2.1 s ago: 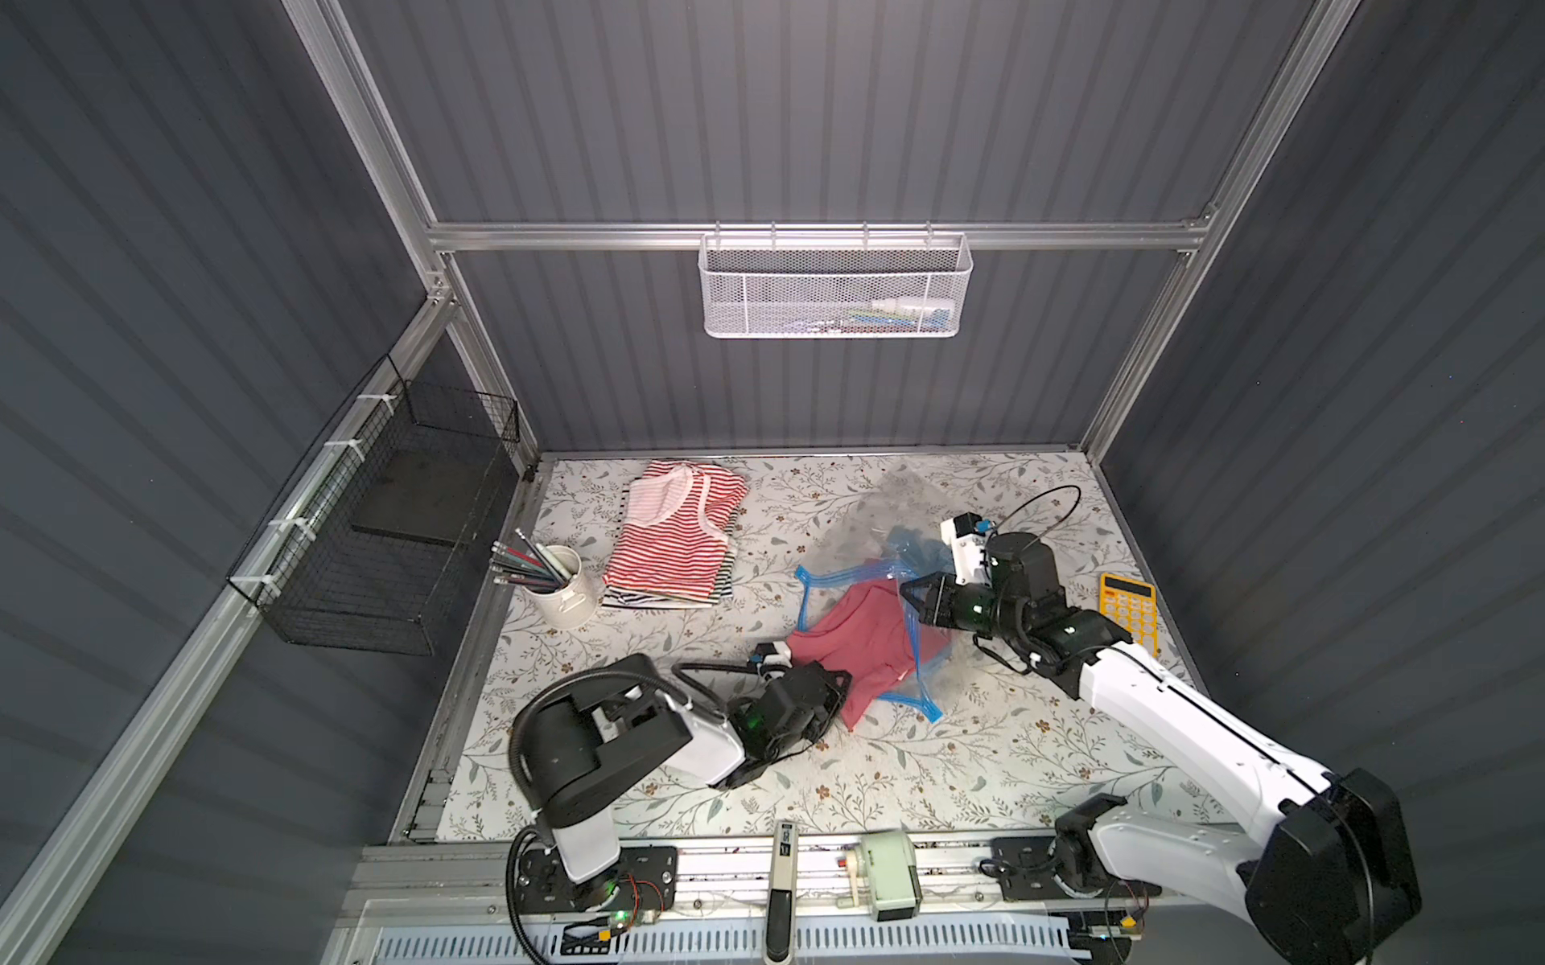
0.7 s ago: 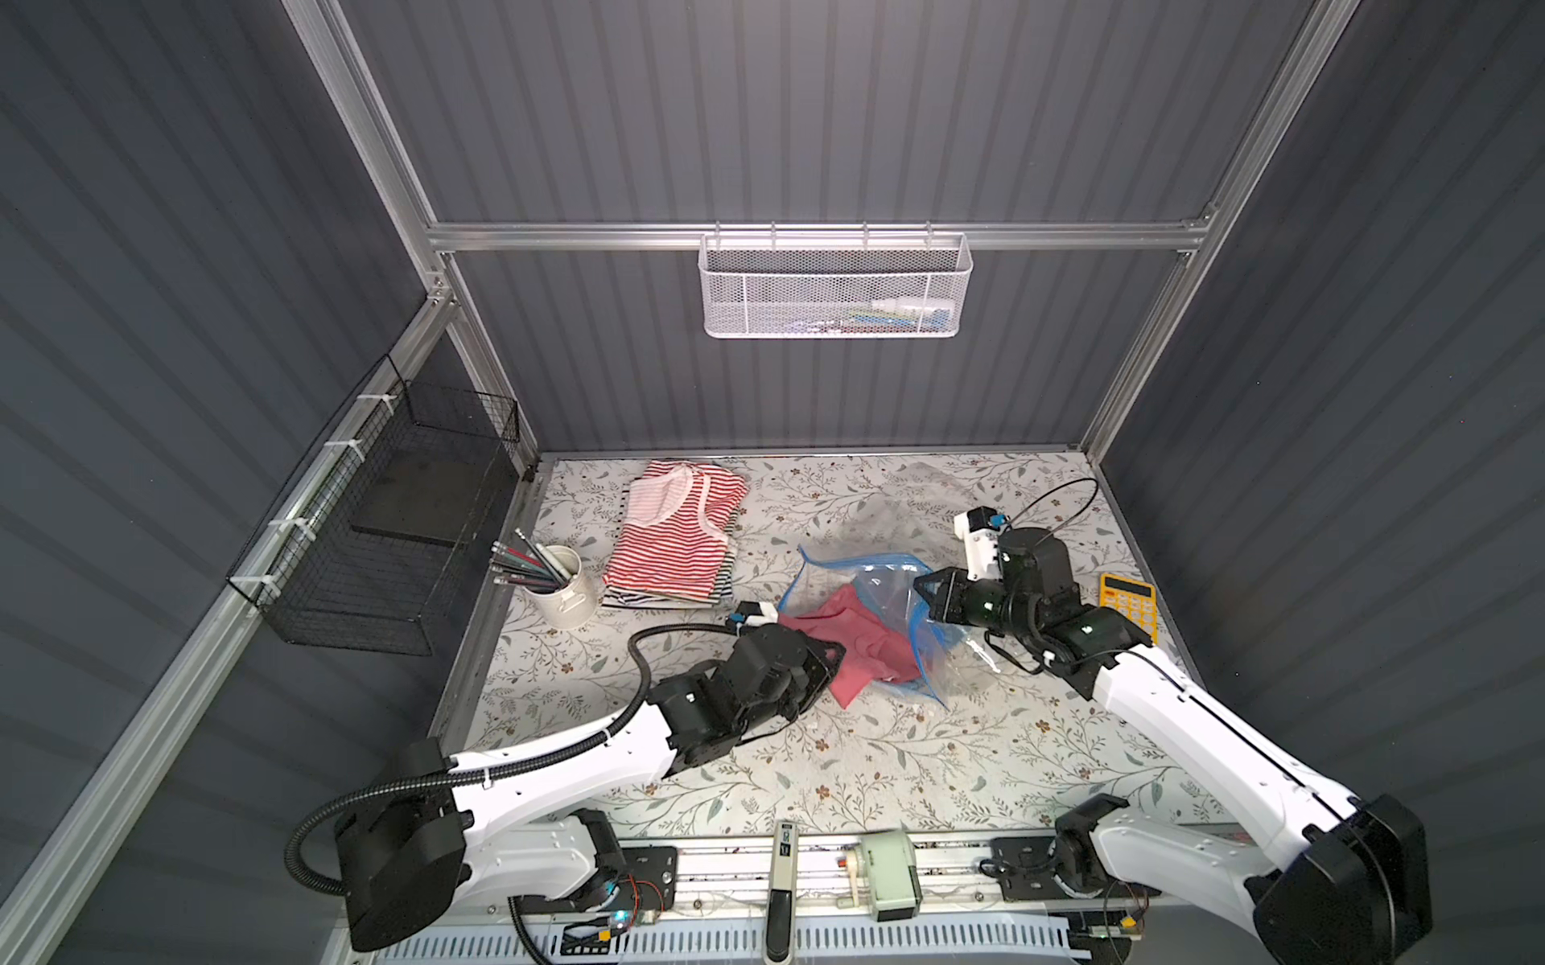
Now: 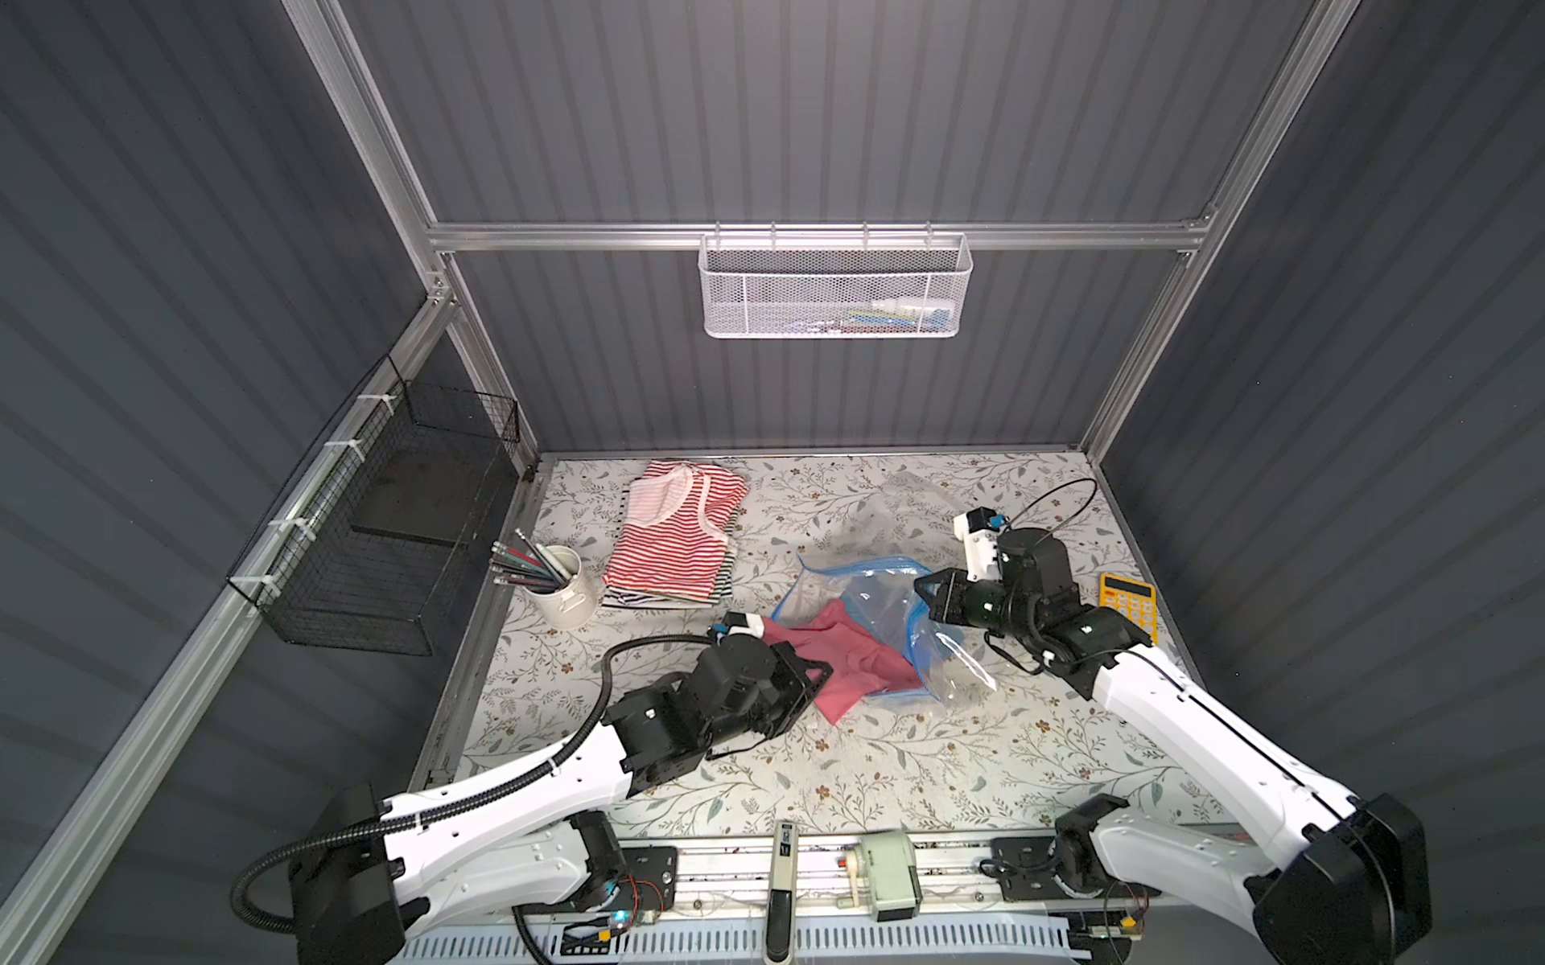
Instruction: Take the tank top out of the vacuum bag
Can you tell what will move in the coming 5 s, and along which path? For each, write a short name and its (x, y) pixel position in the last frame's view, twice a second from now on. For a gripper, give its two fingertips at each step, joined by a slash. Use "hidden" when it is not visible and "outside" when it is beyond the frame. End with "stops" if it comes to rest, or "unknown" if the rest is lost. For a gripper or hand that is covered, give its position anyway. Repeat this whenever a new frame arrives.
red tank top: (847, 656) (862, 663) (864, 666) (866, 670) (871, 664) (855, 657) (801, 612) (755, 535) (738, 470) (735, 455) (716, 438)
robot's left gripper: (830, 673)/(832, 671) (840, 675)/(841, 674) (820, 700)/(833, 681) (813, 718)/(828, 694) (845, 701)/(846, 699) (842, 615)/(843, 614) (775, 545)/(776, 544) (752, 483)/(754, 482) (721, 397)/(723, 396) (694, 387)/(696, 386) (697, 391)/(698, 390)

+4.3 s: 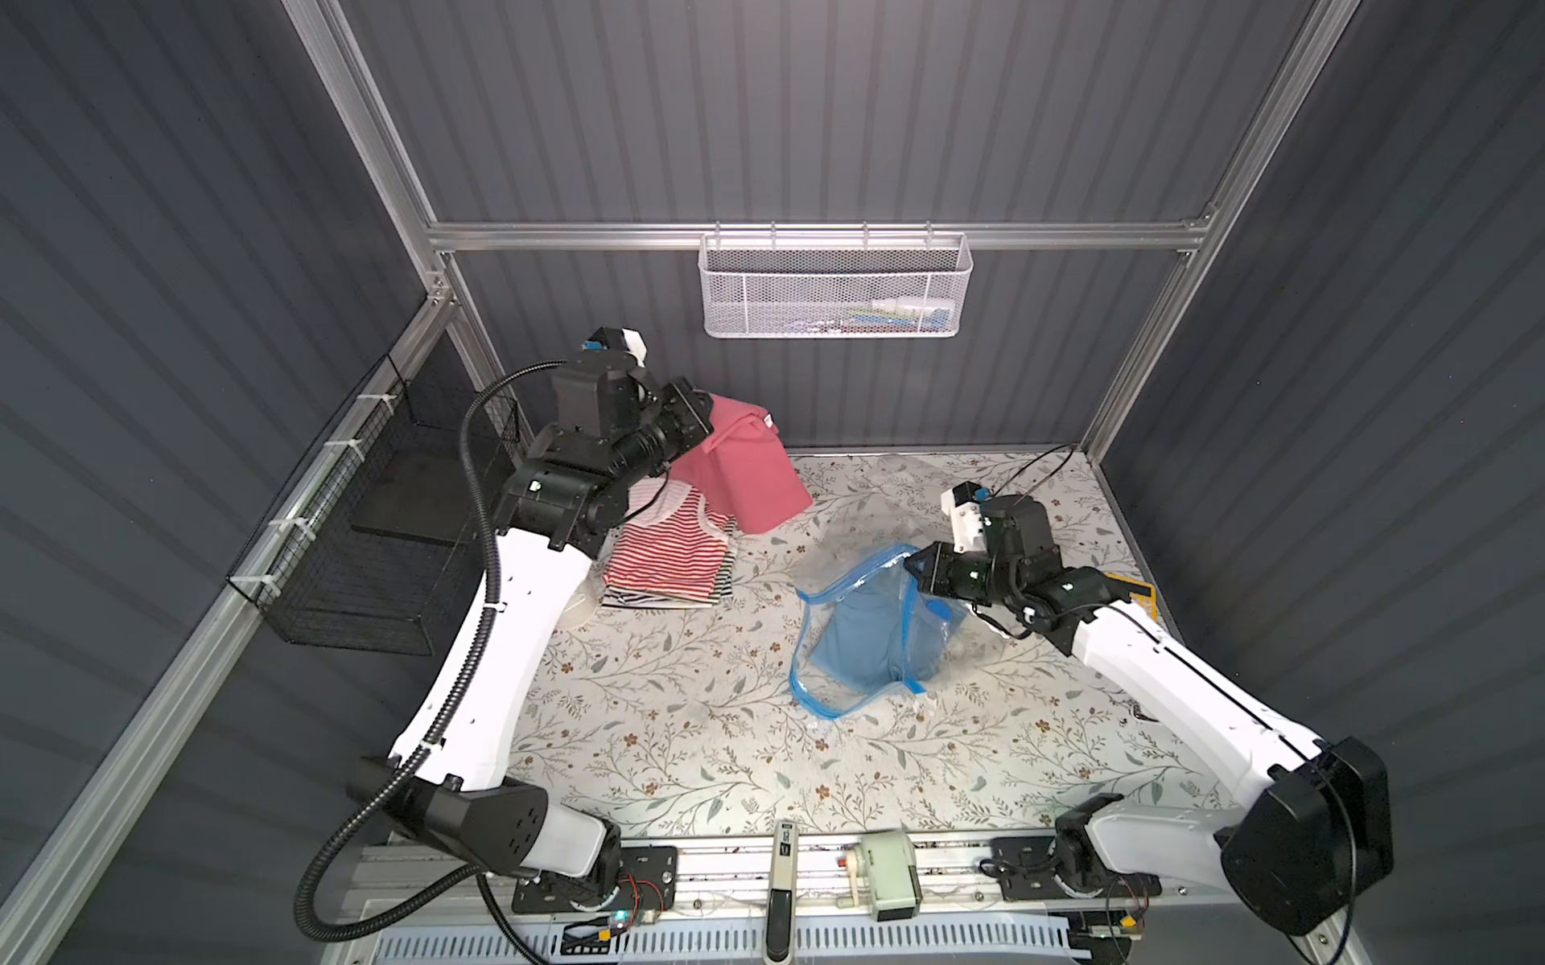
red tank top: (744, 463) (725, 446) (706, 429) (689, 414) (686, 417) (688, 459) (688, 482) (686, 489) (684, 497) (684, 506) (686, 516)
robot's left gripper: (706, 400)/(707, 399) (700, 387)/(701, 386) (695, 365)/(696, 364) (665, 361)/(666, 360) (668, 353)/(669, 352) (672, 426)/(673, 425) (674, 492)/(675, 491) (673, 510)/(674, 509) (672, 507)/(673, 506) (682, 527)/(682, 525) (701, 565)/(719, 539)

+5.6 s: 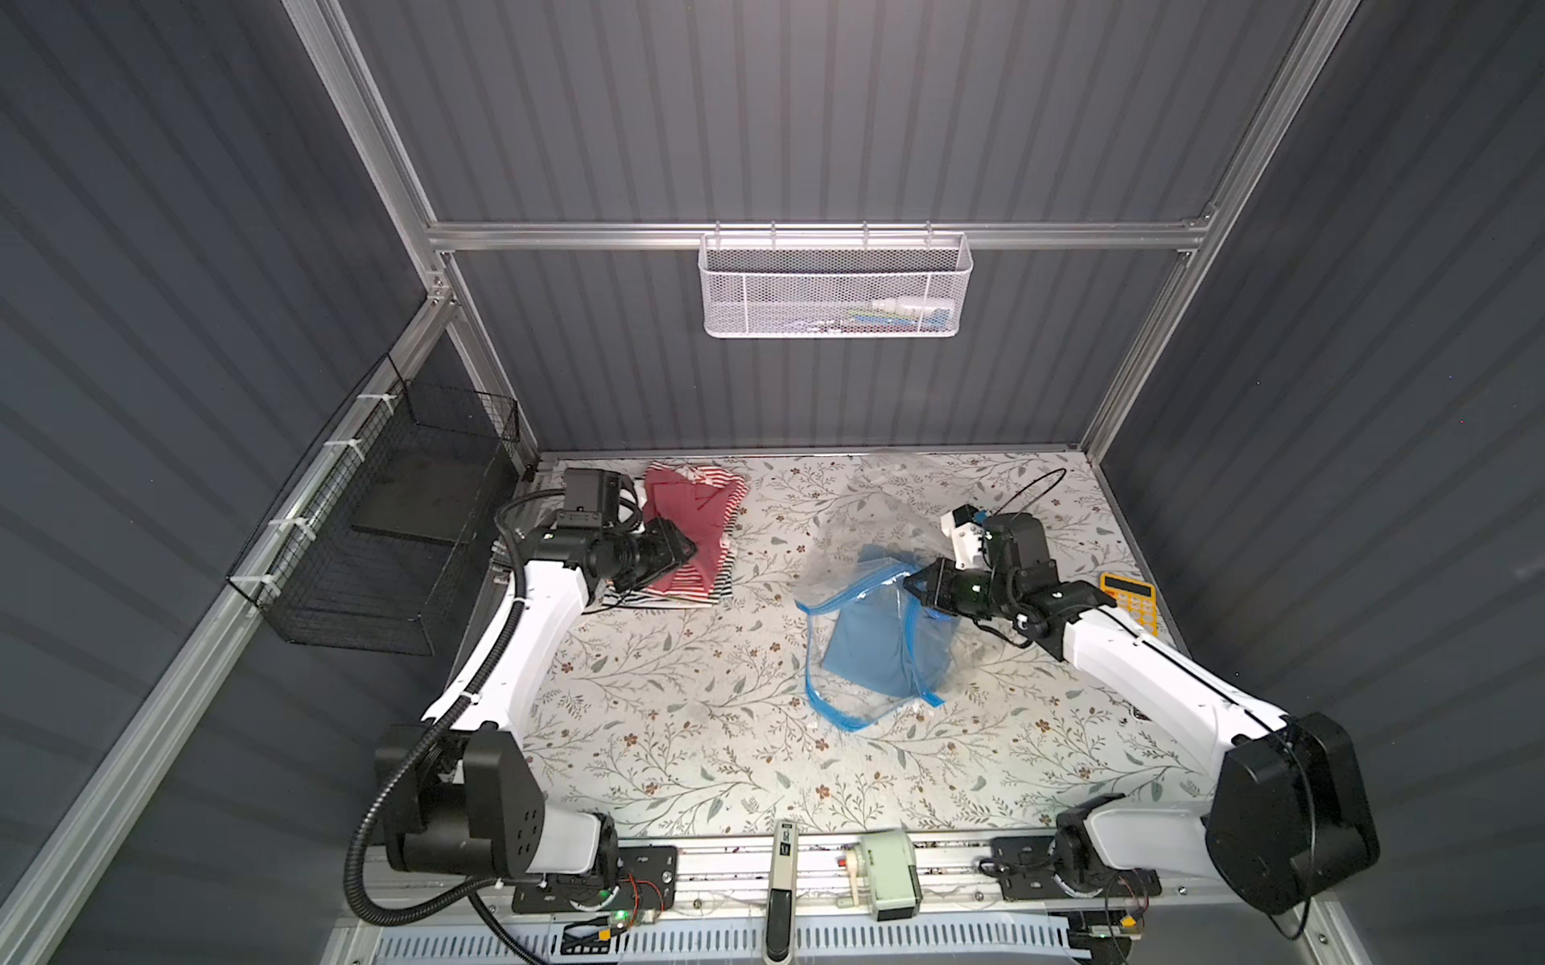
robot's left gripper: (670, 563)/(694, 550) (637, 581)/(654, 567) (646, 585)/(660, 571) (650, 579)/(663, 565) (655, 579)/(668, 565) (667, 570)/(679, 558) (672, 568)/(673, 568) (666, 550)/(668, 548) (659, 543)/(664, 541) (659, 566)/(679, 556) (666, 571)/(679, 563)

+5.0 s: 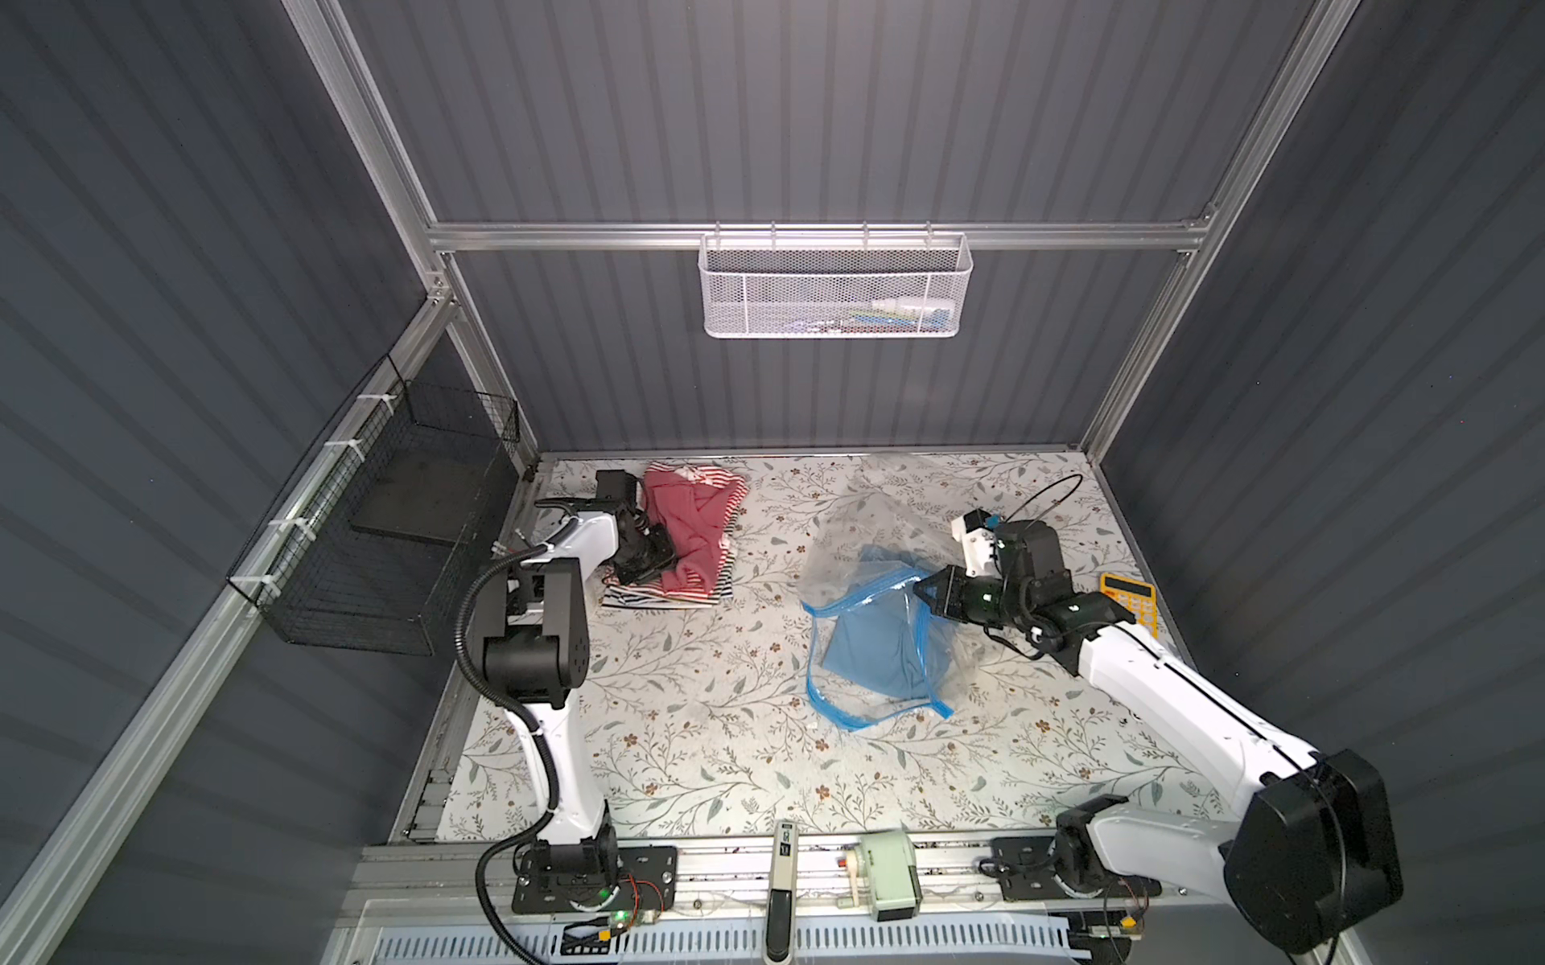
robot's left gripper: (666, 571)/(679, 563) (674, 556)/(676, 555) (657, 523)/(659, 522) (627, 539)/(630, 538) (591, 525)/(625, 519) (706, 507)/(732, 508) (714, 497)/(726, 498) (713, 490)/(713, 490) (708, 463)/(723, 462) (689, 451)/(719, 449) (720, 486)/(732, 484)

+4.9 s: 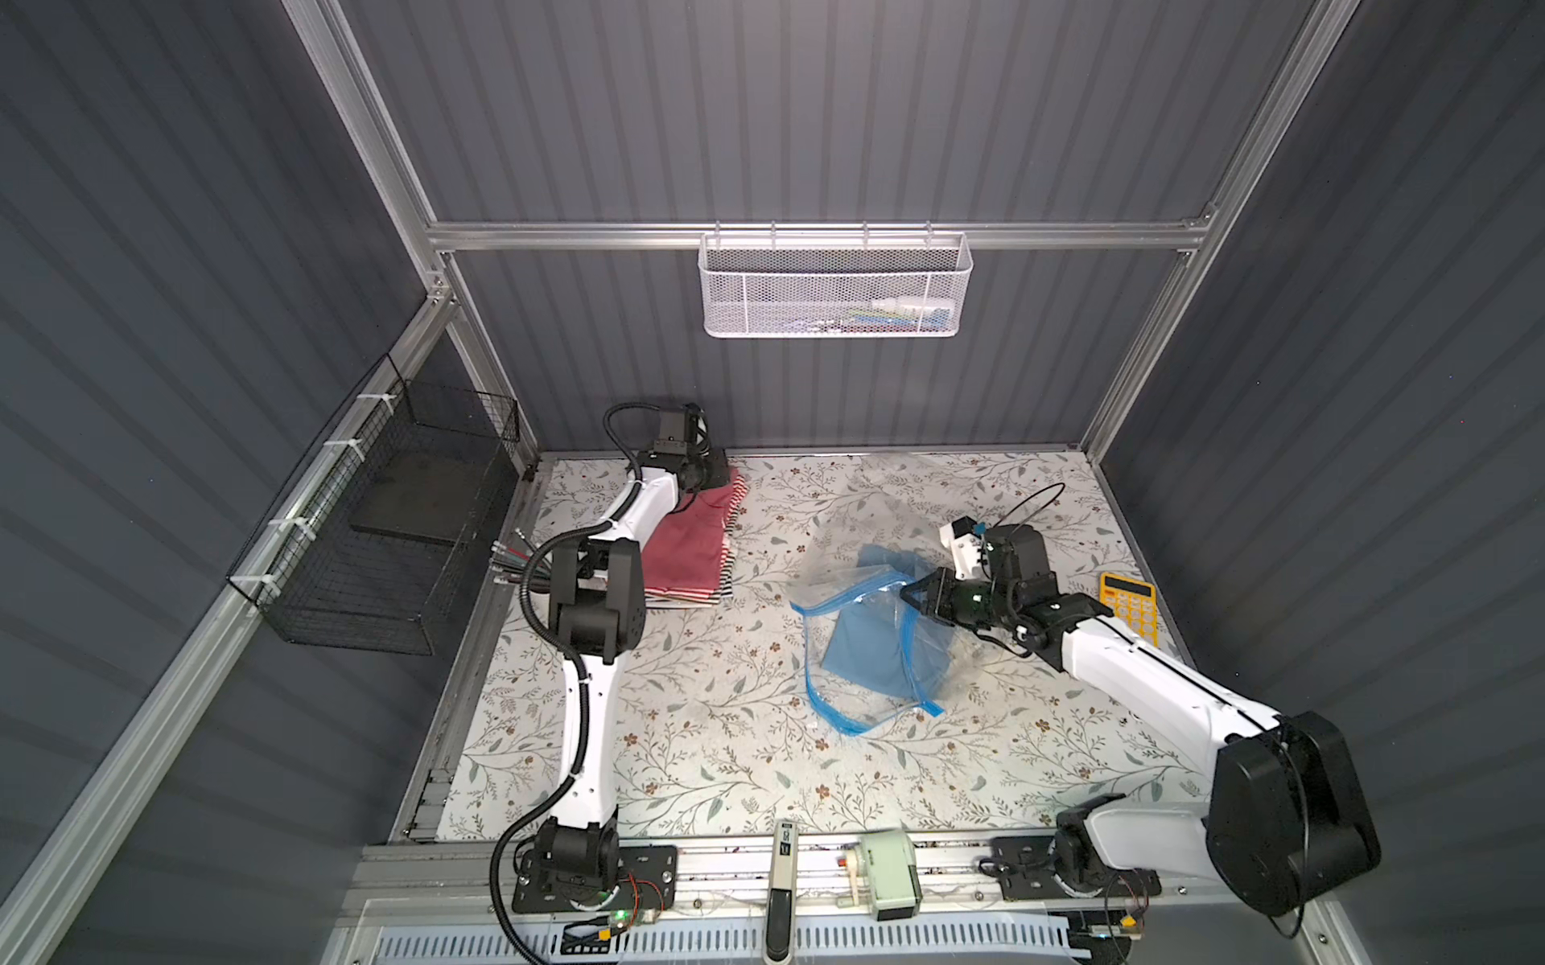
blue tank top: (884, 630) (884, 630) (884, 630) (884, 630) (884, 630) (884, 630) (877, 598) stops
clear vacuum bag with blue zip: (879, 603) (879, 603) (880, 603) (881, 603) (881, 603) (881, 601) (881, 573) (878, 566) (866, 580) stops
robot's left gripper: (716, 471)/(729, 468) (715, 480)/(740, 477) (646, 505)/(672, 497) (623, 561)/(650, 551) (654, 529)/(681, 518) (766, 602)/(791, 593) (803, 627)/(832, 617) (796, 628)/(824, 615) (821, 663)/(845, 645) (850, 666)/(864, 643) (869, 659)/(876, 638)
robot's right gripper: (903, 591)/(903, 591) (903, 592)/(903, 592) (908, 595)/(908, 595) (912, 599)/(912, 599) (913, 602)/(913, 602) (911, 600)/(911, 600) (881, 543)/(881, 543) (876, 540)/(876, 540) (858, 568)/(858, 568) (855, 580)/(855, 580) (851, 584)/(851, 584)

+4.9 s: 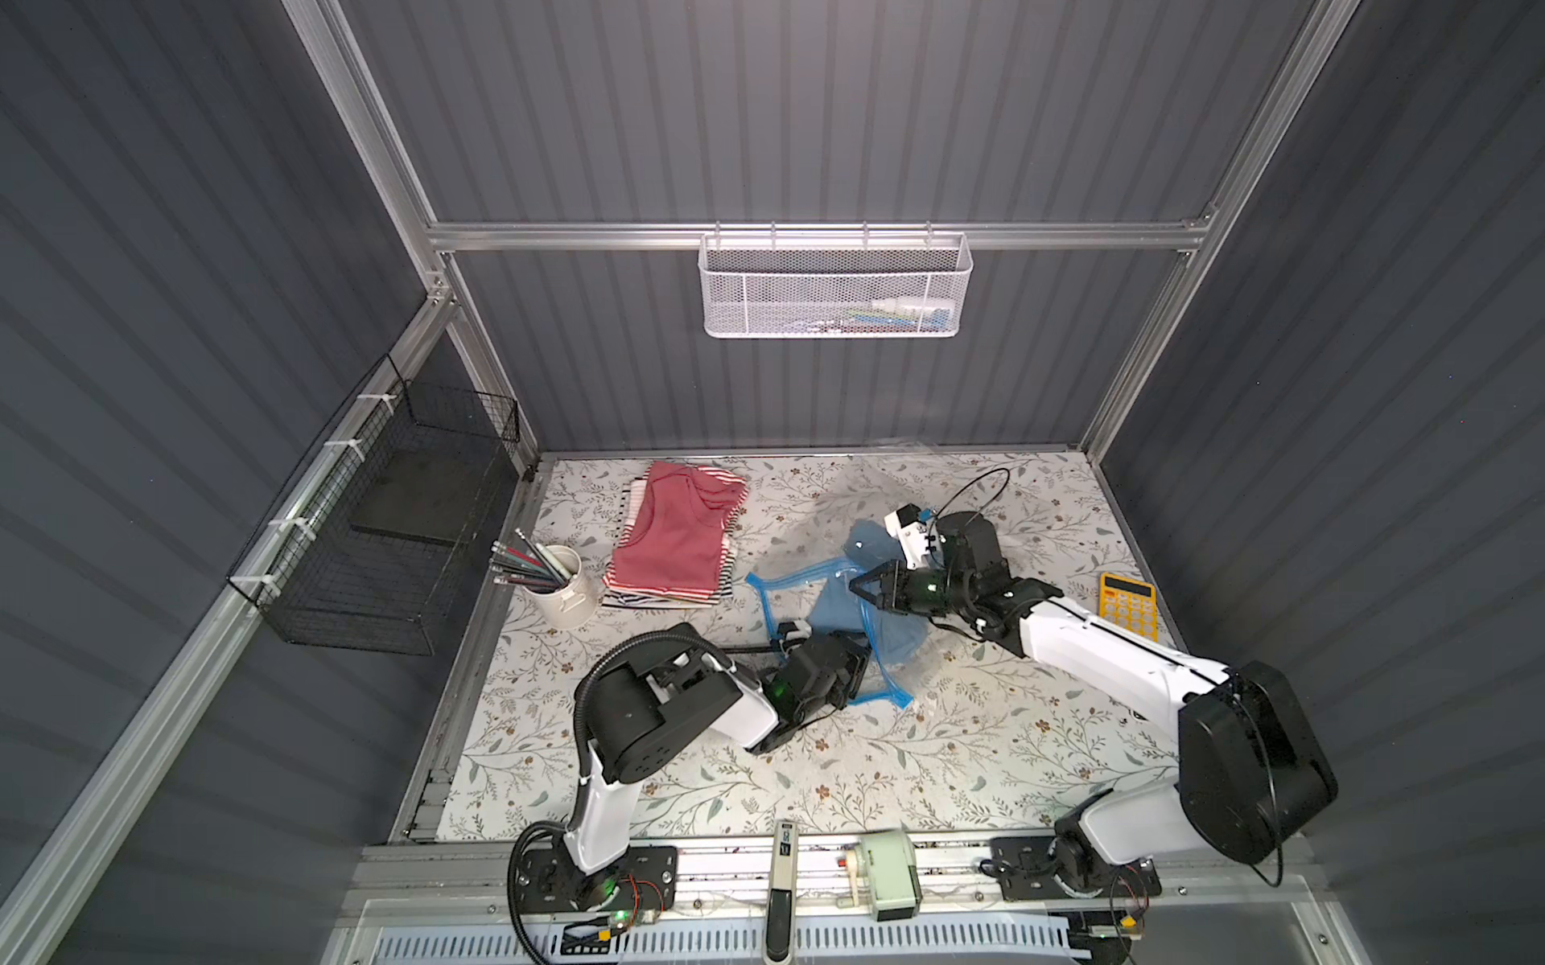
blue tank top: (869, 598) (872, 593) (869, 591) (864, 602) (854, 614) (852, 618) (859, 616) (874, 612) (868, 617) (852, 627) (829, 618)
robot's left gripper: (867, 660)/(875, 639) (871, 645)/(876, 629) (875, 629)/(876, 628) (871, 626)/(872, 625) (836, 656)/(837, 655) (831, 676)/(840, 656) (858, 655)/(864, 641) (875, 626)/(876, 625) (869, 601)/(869, 600) (847, 599)/(848, 598) (817, 570)/(818, 568)
robot's right gripper: (851, 583)/(851, 583) (848, 586)/(848, 586) (857, 578)/(857, 578) (865, 574)/(865, 574) (874, 576)/(874, 576) (874, 577)/(874, 577) (873, 575)/(873, 576) (878, 575)/(878, 575) (889, 575)/(890, 575) stops

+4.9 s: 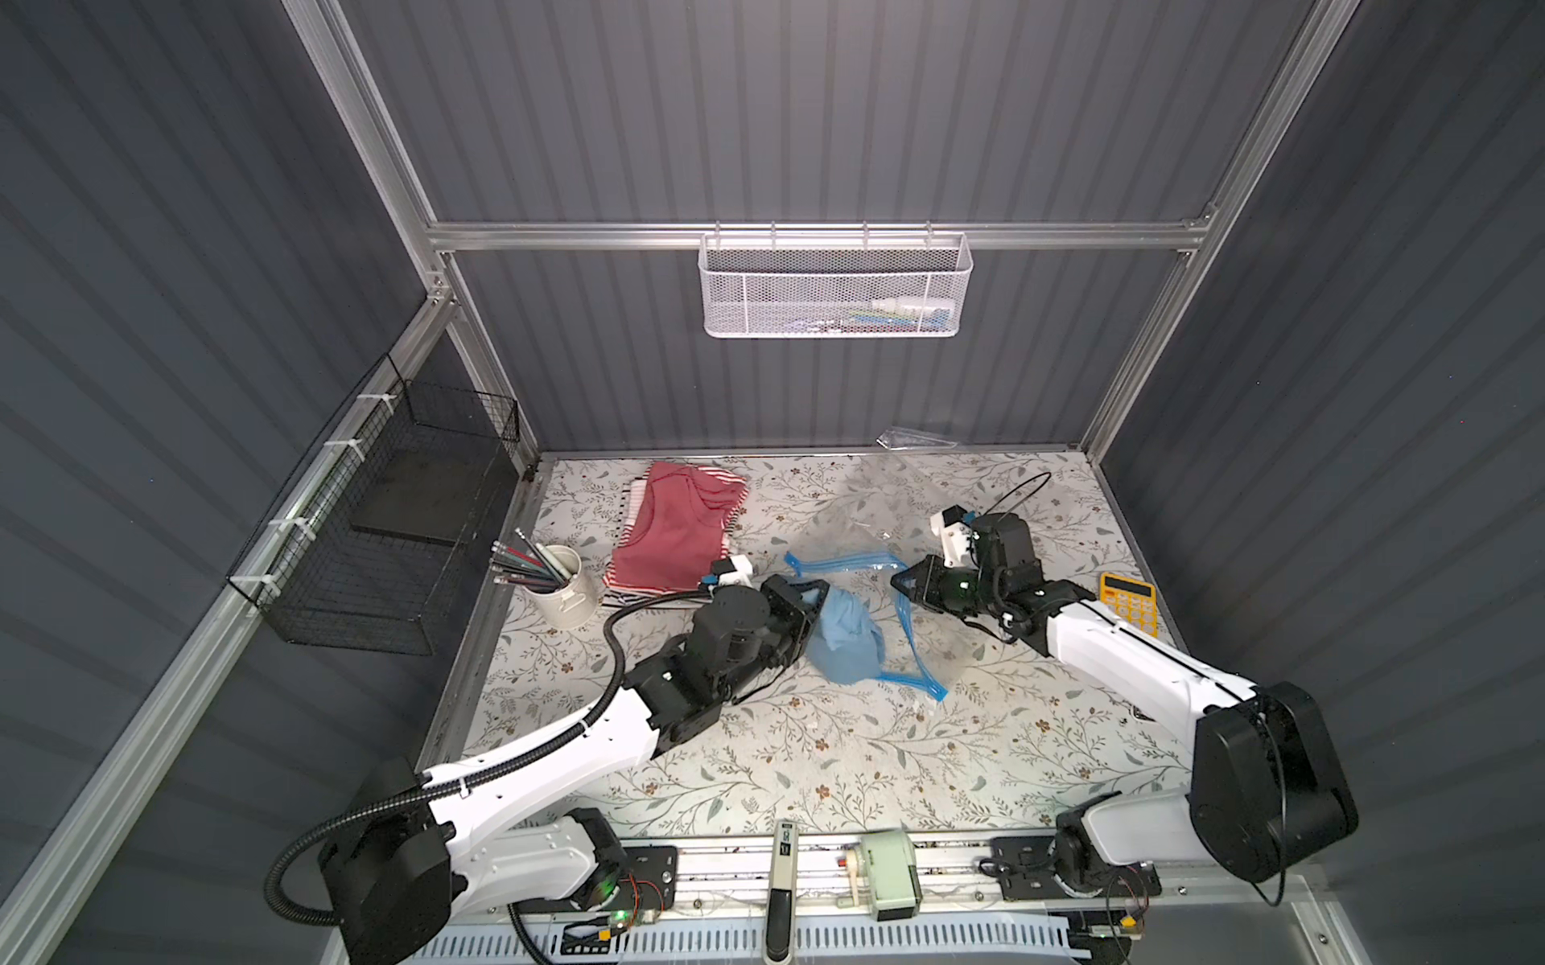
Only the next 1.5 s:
blue tank top: (840, 634) (799, 573) (758, 511) (717, 449)
robot's left gripper: (824, 586)/(825, 584) (781, 479)/(781, 478) (730, 432)/(730, 430) (696, 394)/(697, 393)
robot's right gripper: (894, 578)/(894, 578) (904, 585)/(904, 585) (909, 607)/(909, 607) (903, 608)/(903, 608)

